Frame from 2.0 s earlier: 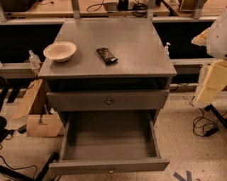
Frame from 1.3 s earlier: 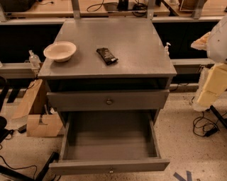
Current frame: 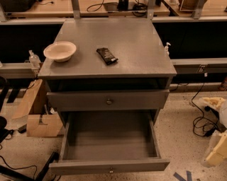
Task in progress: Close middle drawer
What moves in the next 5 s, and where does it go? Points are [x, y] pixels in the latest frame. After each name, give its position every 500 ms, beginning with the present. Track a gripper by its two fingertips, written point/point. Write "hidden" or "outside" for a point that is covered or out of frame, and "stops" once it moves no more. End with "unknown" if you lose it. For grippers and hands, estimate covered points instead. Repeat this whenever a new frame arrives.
robot gripper: [199, 100]/[205, 164] [197, 101]/[203, 165] [190, 107]/[197, 173] [184, 125]/[190, 180] [179, 140]/[184, 180] [176, 152]/[179, 180] [172, 159]/[175, 180] [160, 172]/[162, 180] [154, 176]/[155, 180] [151, 175]/[151, 179] [148, 174]/[148, 178]

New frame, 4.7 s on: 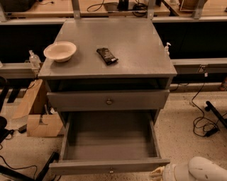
gray wooden drawer: [110, 142] [110, 140] [110, 139] [110, 139] [110, 139] [110, 138] [110, 136] [110, 133] [110, 129] [110, 126] [110, 124]
robot gripper: [150, 175]/[150, 179] [147, 174]/[147, 178] [144, 173]/[144, 177] [143, 172]/[144, 177] [143, 172]/[144, 176] [142, 170]/[143, 174] [140, 164]/[141, 169] [139, 159]/[140, 164] [138, 156]/[139, 160] [136, 151]/[136, 154] [134, 144]/[134, 147]

